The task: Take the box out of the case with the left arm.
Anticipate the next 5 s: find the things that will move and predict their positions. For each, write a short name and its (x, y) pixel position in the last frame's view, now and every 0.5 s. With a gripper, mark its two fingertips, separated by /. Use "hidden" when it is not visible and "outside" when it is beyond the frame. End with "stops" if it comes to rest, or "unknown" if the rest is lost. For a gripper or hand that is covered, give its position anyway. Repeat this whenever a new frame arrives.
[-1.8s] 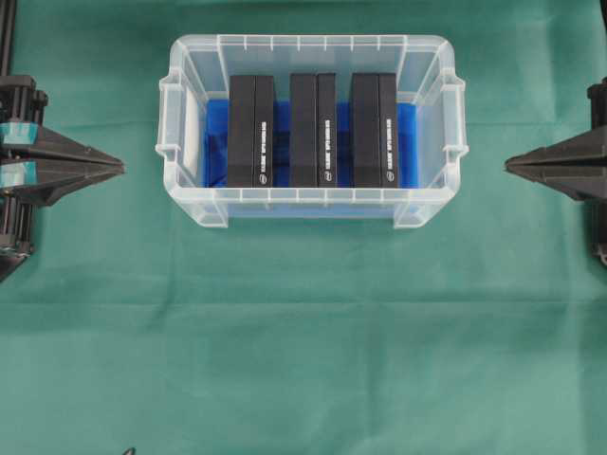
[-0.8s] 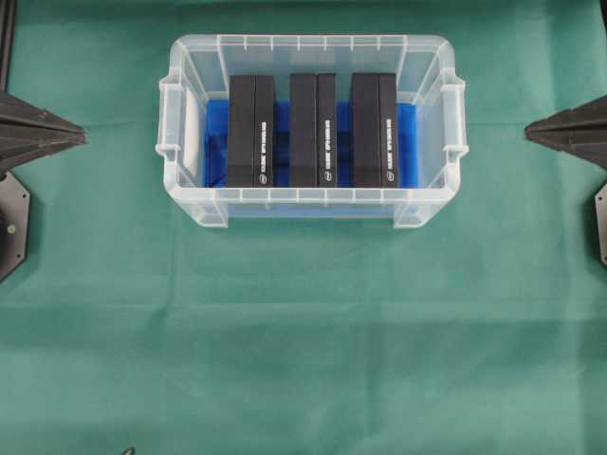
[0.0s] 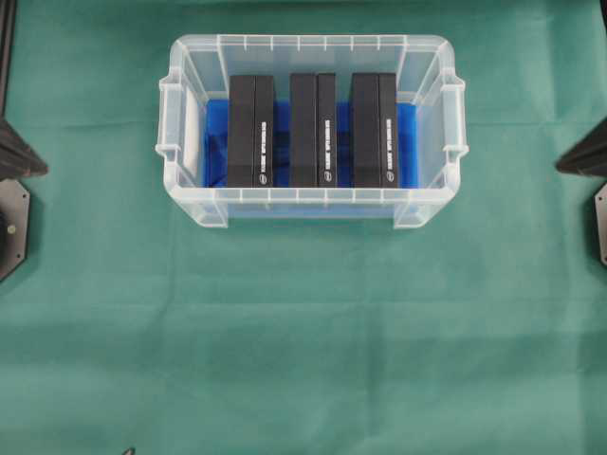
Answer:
robot's left gripper: (38, 163)/(38, 165) (24, 167)/(25, 169) (33, 170)/(34, 170) (26, 162)/(28, 163) (20, 114)/(23, 114) (10, 94)/(22, 96) outside/(54, 99) outside/(57, 101) (35, 83)/(111, 93) (131, 79)/(209, 90) (220, 80)/(297, 92)
robot's right gripper: (574, 171)/(574, 165) (600, 178)/(600, 173) (596, 175)/(596, 170) (599, 176)/(599, 171) (597, 173)/(597, 167) (596, 172)/(596, 167) (592, 170)/(593, 165) (593, 170)/(593, 164) (593, 170)/(593, 164) (601, 171)/(601, 165) (602, 171)/(602, 165)

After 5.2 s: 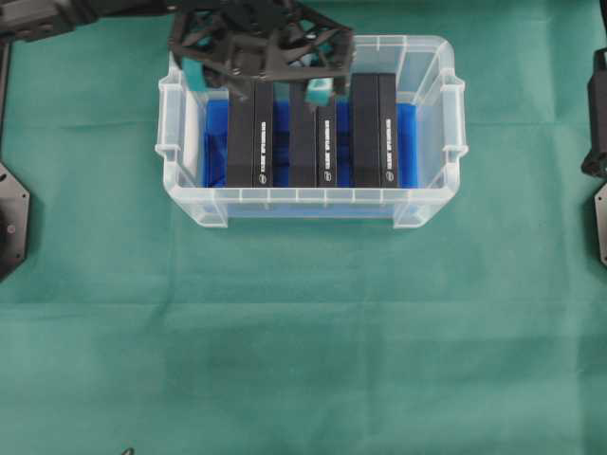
robot's left gripper: (246, 78)/(322, 90) (280, 86)/(355, 98) (281, 90)/(357, 101) (282, 90)/(357, 102) (281, 90)/(356, 102) (279, 103)/(352, 112) (281, 114)/(350, 122) (281, 118)/(349, 124) (281, 124)/(347, 130) (285, 130)/(347, 136) (300, 128)/(340, 132)

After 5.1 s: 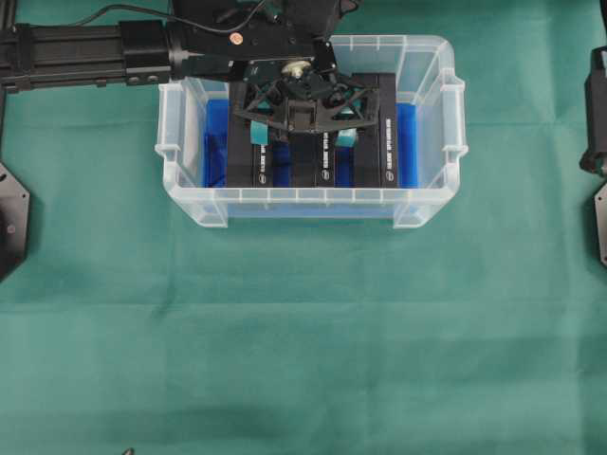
black camera box: (313, 134) (311, 132) (307, 115) (311, 91) (311, 81) (310, 81) (310, 81) (312, 100) (314, 135) (316, 230) (305, 298)
robot's left gripper: (302, 128)/(341, 131) (298, 128)/(337, 131) (292, 102)/(335, 106) (298, 64)/(348, 67) (294, 53)/(344, 56) (292, 54)/(343, 57) (292, 54)/(342, 57) (292, 54)/(342, 58) (296, 110)/(348, 113) (294, 218)/(348, 220) (281, 293)/(336, 295)
robot's right gripper: (600, 166)/(600, 160) (600, 166)/(600, 160) (600, 166)/(601, 160) (601, 166)/(602, 160) (601, 165)/(602, 159) (601, 165)/(602, 159) (601, 165)/(601, 159) (601, 165)/(601, 159) (601, 163)/(601, 158) (600, 153)/(601, 148) (601, 153)/(601, 147)

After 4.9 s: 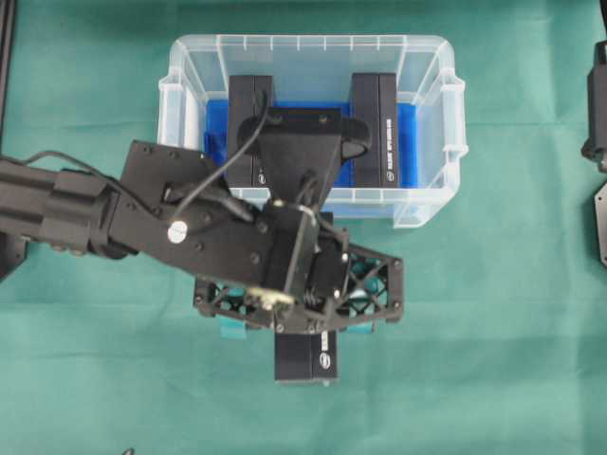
black camera box: (306, 299) (301, 297) (298, 302) (293, 308) (293, 309) (297, 308) (302, 312) stops
robot's left gripper: (282, 292)/(336, 294) (279, 292)/(332, 294) (281, 299)/(329, 301) (277, 307)/(320, 309) (283, 307)/(324, 309) (283, 304)/(324, 307) (272, 304)/(338, 310) (278, 297)/(348, 301) (274, 282)/(353, 286) (263, 282)/(341, 287) (153, 284)/(230, 294)

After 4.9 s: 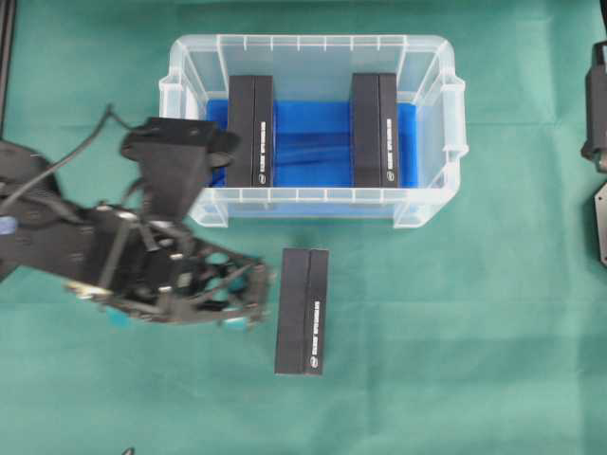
robot's left gripper: (172, 284)/(250, 294) (78, 274)/(154, 281) (67, 248)/(141, 256) (52, 152)/(124, 155) (37, 113)/(110, 114) (37, 114)/(109, 115) (64, 107)/(137, 109) (168, 91)/(242, 96) (201, 93)/(278, 100) stops

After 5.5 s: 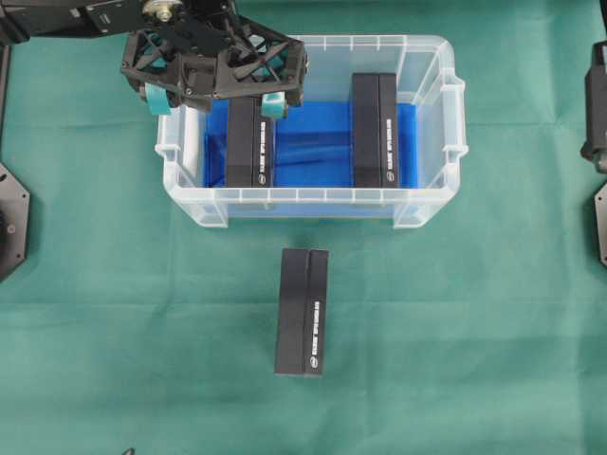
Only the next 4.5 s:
black camera box: (250, 136) (250, 136) (250, 136) (250, 136) (251, 136) (251, 135) (252, 134) (244, 127) (223, 109) (207, 96)
robot's left gripper: (205, 93)/(281, 101) (204, 97)/(279, 104) (209, 114)/(279, 121) (223, 131)/(288, 140) (224, 137)/(287, 145) (224, 136)/(287, 139) (241, 136)/(281, 137) (231, 133)/(272, 134) (198, 83)/(248, 82) (174, 65)/(227, 62)

